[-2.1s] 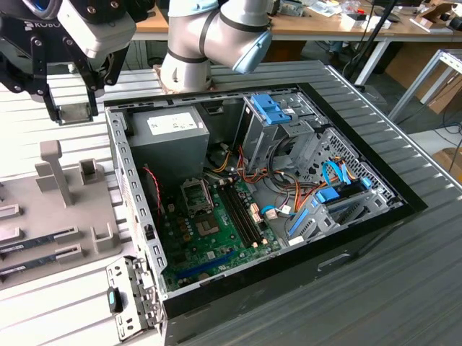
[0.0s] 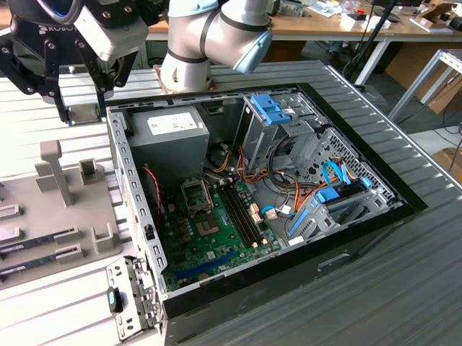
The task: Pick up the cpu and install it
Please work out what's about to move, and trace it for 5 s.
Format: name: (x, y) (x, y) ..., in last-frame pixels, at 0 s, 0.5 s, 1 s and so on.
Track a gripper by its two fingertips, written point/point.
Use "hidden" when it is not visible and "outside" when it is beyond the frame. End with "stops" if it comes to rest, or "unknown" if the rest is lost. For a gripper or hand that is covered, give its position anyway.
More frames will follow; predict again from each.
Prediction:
square silver CPU chip: (84, 114) (90, 114) (95, 114) (100, 114) (105, 114) (108, 114) (112, 114) (116, 114) (120, 114) (124, 114) (128, 114)
gripper: (100, 114)/(67, 117) (104, 114)/(71, 117) (110, 114)/(78, 117) (115, 114)/(83, 117) (119, 114)/(88, 117) (123, 113)/(92, 117) (126, 113)/(96, 117) (130, 113)/(99, 117) (134, 113)/(104, 117) (138, 113)/(109, 117) (143, 113)/(113, 117)

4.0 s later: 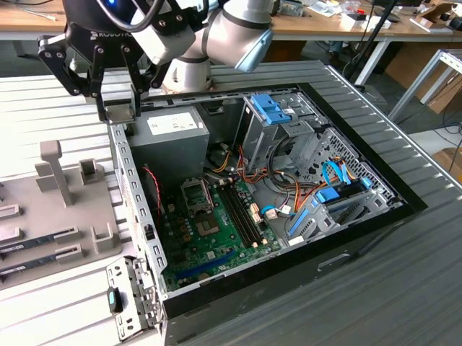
square silver CPU chip: (120, 114) (124, 114) (128, 114) (132, 114) (137, 114) (141, 114) (145, 114) (150, 114) (154, 115) (158, 115) (161, 115)
gripper: (134, 113)/(104, 117) (138, 113)/(109, 117) (143, 113)/(113, 117) (146, 114)/(117, 117) (151, 114)/(122, 117) (154, 114)/(126, 117) (158, 114)/(131, 117) (162, 114)/(134, 117) (166, 114)/(139, 117) (170, 114)/(143, 117) (173, 114)/(147, 117)

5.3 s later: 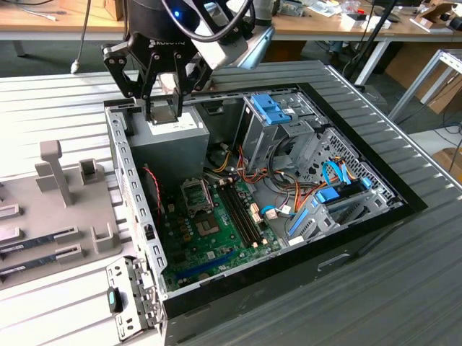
square silver CPU chip: (163, 115) (169, 115) (171, 115) (173, 116) (176, 116) (180, 117) (182, 118) (183, 118) (185, 119) (188, 119) (191, 120)
gripper: (176, 114)/(149, 117) (180, 114)/(154, 117) (183, 115)/(157, 118) (185, 115)/(159, 118) (187, 116)/(162, 119) (191, 117)/(166, 120) (193, 117)/(169, 120) (195, 117)/(170, 120) (196, 118)/(172, 121) (201, 119)/(178, 122) (208, 120)/(185, 123)

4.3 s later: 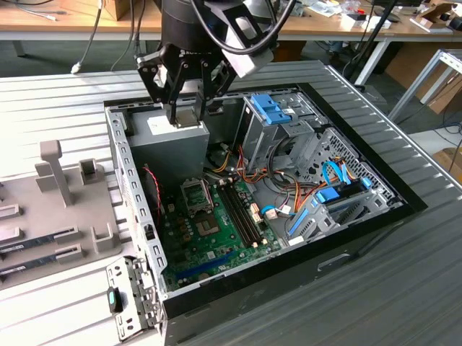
square silver CPU chip: (186, 119) (190, 119) (193, 120) (196, 120) (199, 121) (201, 121) stops
gripper: (197, 118)/(173, 121) (207, 119)/(184, 122) (209, 120)/(186, 123) (210, 120)/(188, 123) (211, 120)/(188, 123) (211, 121)/(188, 124) stops

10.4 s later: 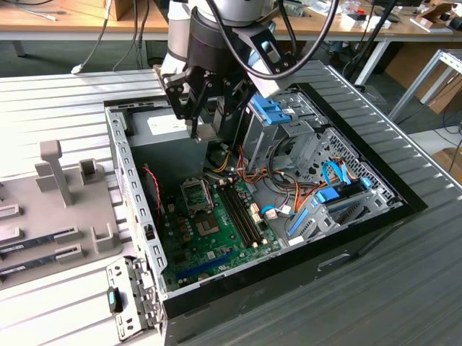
square silver CPU chip: (206, 133) (206, 134) (207, 135) (208, 137) (209, 138) (209, 140) (210, 142) (211, 144) (212, 145) stops
gripper: (216, 132)/(193, 135) (216, 133)/(194, 136) (217, 134)/(194, 137) (217, 135)/(195, 139) (218, 137)/(195, 140) (219, 138)/(196, 142) (220, 140)/(197, 144) (220, 142)/(197, 146) (221, 144)/(198, 148) stops

